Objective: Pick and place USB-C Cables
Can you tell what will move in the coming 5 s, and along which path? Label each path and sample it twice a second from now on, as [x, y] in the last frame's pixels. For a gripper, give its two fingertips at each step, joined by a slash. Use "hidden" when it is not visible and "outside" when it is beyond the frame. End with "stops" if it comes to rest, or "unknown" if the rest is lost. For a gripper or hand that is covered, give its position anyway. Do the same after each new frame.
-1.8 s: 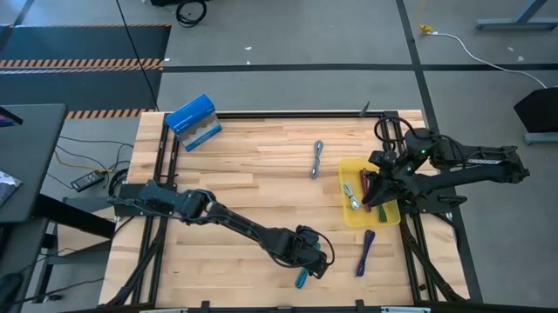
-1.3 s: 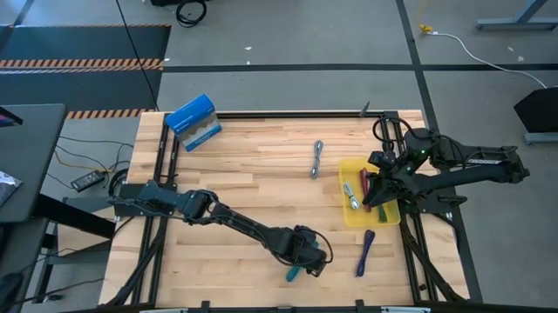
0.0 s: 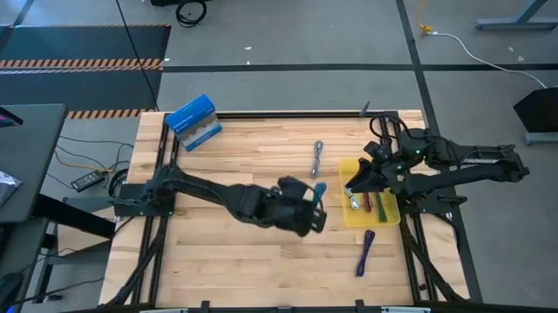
teal cable: [315, 208] [323, 197] [327, 195] [349, 193] [355, 190] [360, 187] [361, 187] [359, 190] stops
robot's left gripper: [313, 203]/[313, 203] [324, 190]/[325, 190] [328, 189]/[331, 191] [304, 176]/[309, 179] [302, 185]/[307, 188] [310, 186]/[314, 189] [313, 183]/[318, 186] [317, 179]/[322, 181] [326, 165]/[331, 167] [334, 157]/[338, 159] [339, 160]/[343, 163]
robot's right gripper: [352, 192]/[347, 188] [333, 181]/[330, 176] [325, 173]/[324, 171] [342, 179]/[343, 179] [362, 182]/[363, 182] [359, 176]/[363, 175] [359, 181]/[367, 177] [356, 189]/[360, 184] [340, 183]/[341, 179] [342, 186]/[342, 184] [336, 177]/[337, 176]

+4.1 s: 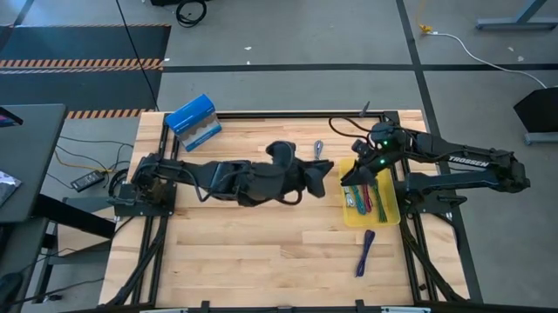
robot's left gripper: [327, 161]/[332, 163] [334, 157]/[338, 158] [339, 160]/[343, 164] [330, 152]/[334, 157] [296, 138]/[301, 140] [302, 144]/[307, 146] [301, 142]/[305, 146] [303, 121]/[305, 126] [308, 117]/[310, 122] [306, 124]/[308, 128] [299, 129]/[302, 133]
robot's right gripper: [341, 185]/[341, 181] [341, 185]/[342, 182] [334, 174]/[334, 172] [335, 185]/[333, 183] [328, 171]/[329, 170] [323, 173]/[329, 171] [301, 159]/[306, 157] [288, 135]/[291, 135] [299, 152]/[305, 149] [308, 166]/[316, 162] [308, 167]/[316, 163]

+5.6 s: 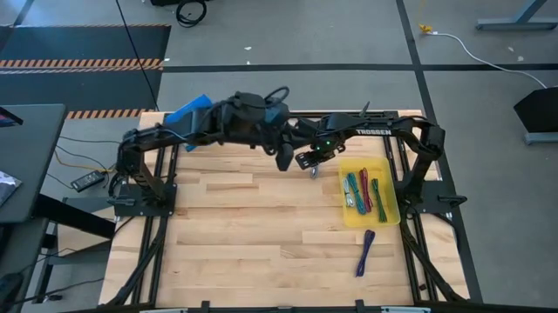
lavender-gray cable: [316, 159] [316, 159] [316, 159] [314, 159] [312, 160] [311, 162] [319, 155] [331, 149] [344, 158] [353, 168] [354, 177]
robot's left gripper: [308, 136]/[310, 141] [311, 143]/[313, 148] [313, 148]/[315, 153] [315, 151]/[317, 155] [316, 144]/[318, 148] [317, 136]/[319, 140] [317, 137]/[319, 141] [313, 118]/[316, 121] [317, 114]/[320, 118] [316, 118]/[319, 121] [323, 144]/[324, 149]
robot's right gripper: [310, 167]/[318, 163] [314, 166]/[323, 163] [313, 167]/[321, 164] [310, 167]/[318, 163] [312, 167]/[317, 163] [316, 168]/[317, 168] [322, 164]/[322, 164] [343, 155]/[343, 155] [356, 165]/[356, 165] [363, 179]/[363, 179] [357, 183]/[357, 183]

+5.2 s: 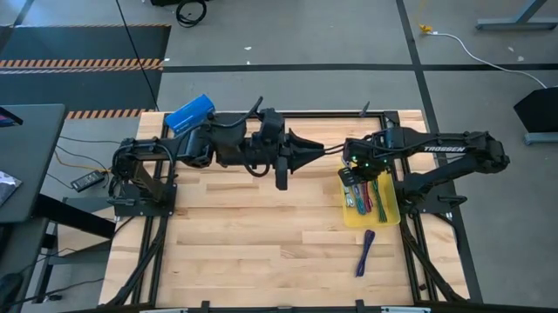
lavender-gray cable: [354, 181] [358, 186] [362, 191] [364, 195] [364, 198] stops
robot's left gripper: [323, 146]/[324, 151] [323, 159]/[323, 164] [322, 163]/[323, 169] [321, 174]/[322, 179] [321, 175]/[321, 182] [320, 174]/[320, 181] [321, 175]/[321, 181] [321, 179]/[321, 185] [321, 178]/[321, 183] [316, 197]/[316, 202] [315, 204]/[314, 209]
robot's right gripper: [357, 184]/[357, 184] [358, 183]/[358, 183] [365, 193]/[365, 193] [365, 199]/[372, 198] [363, 229]/[374, 228] [363, 254]/[375, 253] [352, 266]/[363, 264] [354, 272]/[364, 269] [354, 272]/[364, 269] [355, 271]/[366, 269] [362, 269]/[373, 267]

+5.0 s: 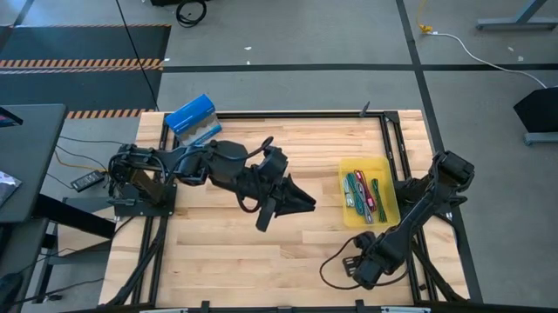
dark purple cable: hidden hidden hidden [354, 269] [358, 235] [355, 210] [357, 203] [359, 198] stops
robot's left gripper: [315, 204]/[314, 209] [315, 205]/[314, 210] [316, 200]/[315, 206] [317, 193]/[317, 198] [317, 200]/[316, 206] [313, 216]/[312, 222] [316, 210]/[314, 217] [319, 199]/[317, 206] stops
robot's right gripper: [362, 269]/[373, 267] [358, 264]/[368, 262] [360, 268]/[361, 268] [353, 286]/[354, 285] [362, 246]/[362, 246] [359, 219]/[359, 219] [360, 209]/[361, 209] [362, 211]/[362, 211] [365, 211]/[366, 211] [366, 213]/[367, 213] [361, 205]/[365, 204]

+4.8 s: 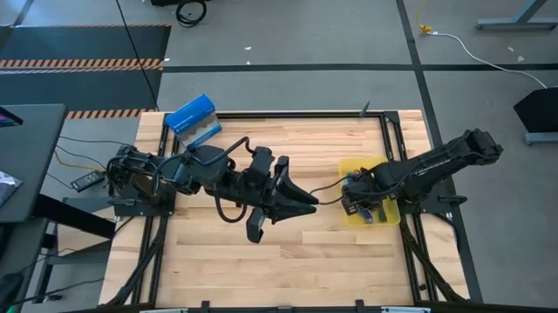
teal cable: [357, 193] [357, 193] [357, 193] [357, 193] [356, 193] [347, 191] [330, 190] [318, 190] [310, 187] [303, 192] [301, 195]
lavender-gray cable: [364, 202] [364, 202] [364, 202] [364, 202] [364, 202] [357, 196] [341, 190] [329, 189] [321, 185] [316, 188] [314, 190]
dark purple cable: [358, 199] [351, 198] [351, 198] [351, 198] [351, 199] [344, 198] [330, 196] [321, 196] [316, 194] [311, 199] [309, 202]
yellow plastic tray: [369, 191] [369, 191] [369, 191] [369, 191] [368, 192] [357, 187] [338, 182] [325, 182] [315, 179] [309, 185] [306, 189]
red cable: [365, 190] [365, 190] [365, 190] [365, 190] [365, 190] [354, 185] [333, 179] [319, 178] [307, 175] [297, 180] [295, 183]
dark green cable: [379, 200] [379, 200] [379, 200] [379, 200] [379, 200] [368, 189] [344, 172] [327, 168] [313, 166] [301, 171] [298, 175]
robot's left gripper: [318, 201]/[316, 208] [320, 190]/[319, 197] [293, 163]/[294, 170] [278, 158]/[279, 164] [278, 159]/[279, 166] [278, 162]/[278, 169] [278, 166]/[278, 172] [279, 161]/[279, 167] [282, 149]/[282, 156] [289, 145]/[290, 150] [308, 154]/[310, 160]
robot's right gripper: [364, 209]/[365, 208] [358, 205]/[366, 202] [342, 195]/[349, 188] [348, 195]/[356, 191] [338, 199]/[346, 196] [336, 202]/[339, 200] [325, 202]/[326, 202] [319, 203]/[319, 203] [316, 202]/[316, 202] [314, 209]/[314, 208] [312, 219]/[312, 219]

